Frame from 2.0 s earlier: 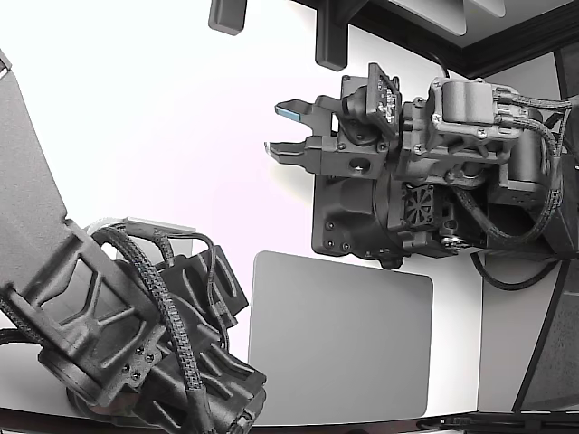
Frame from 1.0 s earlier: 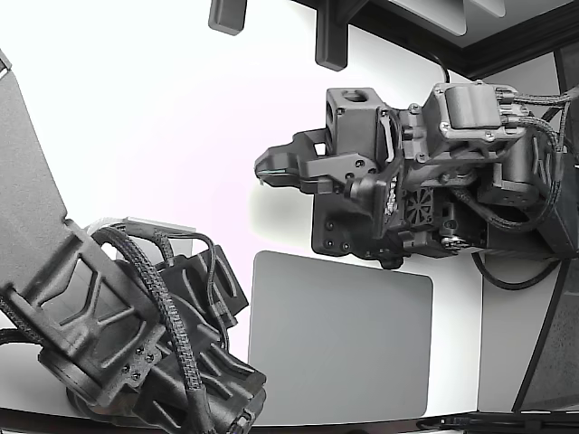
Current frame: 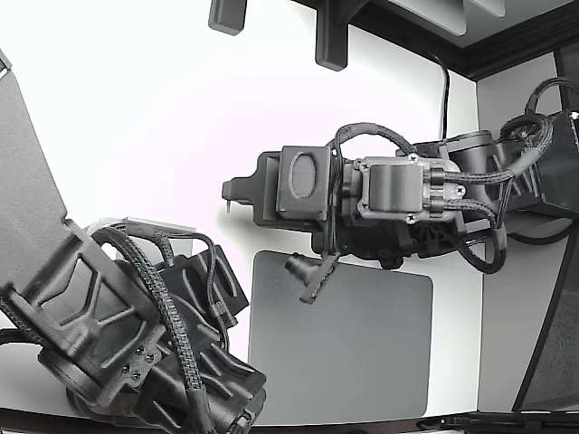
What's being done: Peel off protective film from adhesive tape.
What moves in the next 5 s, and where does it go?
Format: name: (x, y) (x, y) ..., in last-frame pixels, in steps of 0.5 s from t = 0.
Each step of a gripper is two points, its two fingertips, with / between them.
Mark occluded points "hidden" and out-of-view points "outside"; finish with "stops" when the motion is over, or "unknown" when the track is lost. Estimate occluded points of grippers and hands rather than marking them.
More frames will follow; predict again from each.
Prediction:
right gripper: (223, 189)/(224, 193) (217, 196)/(218, 200) (210, 202)/(211, 207) (204, 209)/(204, 213) (202, 212)/(203, 216) (201, 214)/(201, 219) stops

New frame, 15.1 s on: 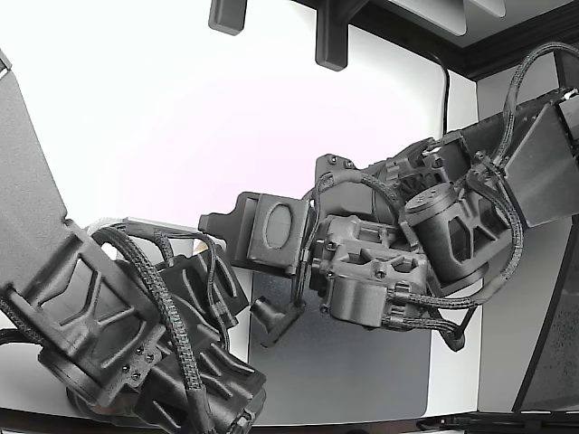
right gripper: (199, 222)/(200, 226) (202, 221)/(202, 226) (204, 223)/(205, 227) (204, 224)/(205, 229) (204, 226)/(205, 231) (204, 228)/(205, 233) (204, 230)/(205, 235) stops

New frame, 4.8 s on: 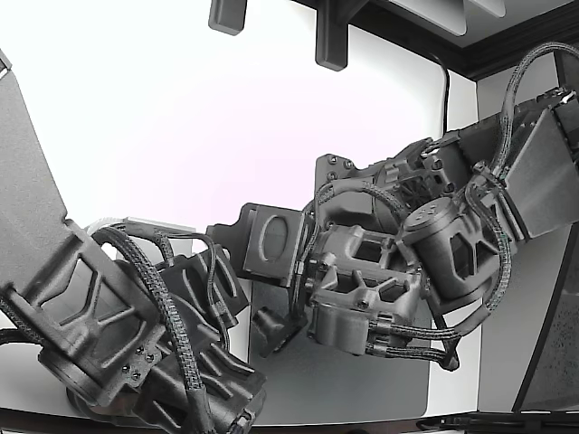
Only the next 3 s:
right gripper: (206, 232)/(207, 237) (203, 233)/(204, 238) (206, 229)/(207, 233) (245, 202)/(245, 223) (284, 165)/(282, 204) (288, 115)/(285, 158) (273, 112)/(269, 152)

